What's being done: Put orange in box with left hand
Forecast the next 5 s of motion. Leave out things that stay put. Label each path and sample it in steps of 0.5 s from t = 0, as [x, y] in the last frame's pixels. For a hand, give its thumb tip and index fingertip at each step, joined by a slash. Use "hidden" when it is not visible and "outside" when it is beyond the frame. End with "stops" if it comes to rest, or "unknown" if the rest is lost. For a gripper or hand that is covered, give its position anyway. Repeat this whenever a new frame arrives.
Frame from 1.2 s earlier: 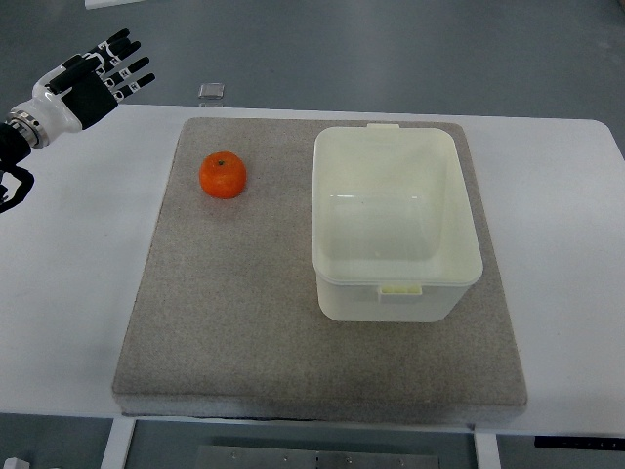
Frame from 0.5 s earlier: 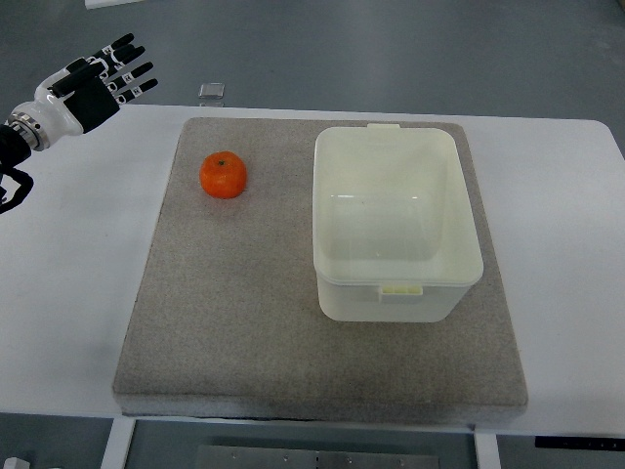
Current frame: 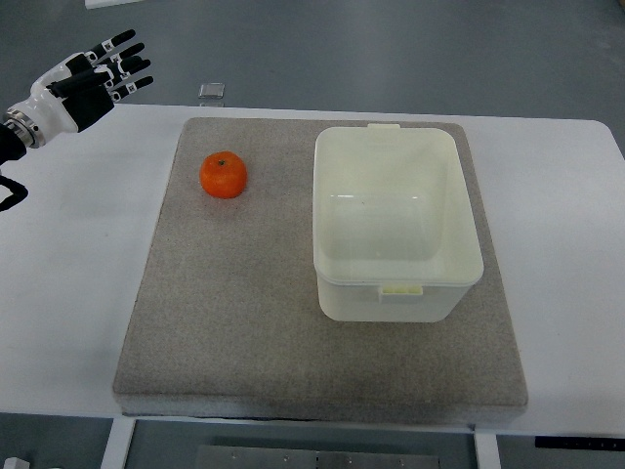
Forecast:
orange: [223, 175] [223, 175] [223, 175] [223, 175] [222, 176] [218, 174] [229, 152] [308, 147] [383, 149] [386, 182] [372, 212]
left robot hand: [108, 76]/[134, 32] [152, 121]/[169, 66] [195, 167]/[205, 99] [212, 187]/[239, 122] [210, 202]/[243, 146] [211, 200]/[240, 160] [222, 180]/[254, 139] [294, 177]/[340, 136] [362, 181]/[420, 140] [365, 209]/[421, 175] [355, 216]/[430, 169]

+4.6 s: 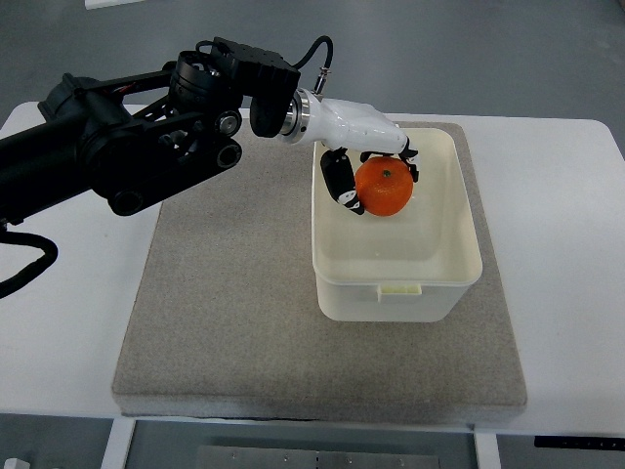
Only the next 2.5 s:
orange: [383, 186] [369, 218] [347, 217] [339, 219] [339, 222] [340, 225]
left robot hand: [361, 213]/[417, 180] [353, 216]/[432, 164] [315, 135]/[362, 50] [264, 95]/[298, 10] [203, 82]/[237, 20] [143, 70]/[176, 29]

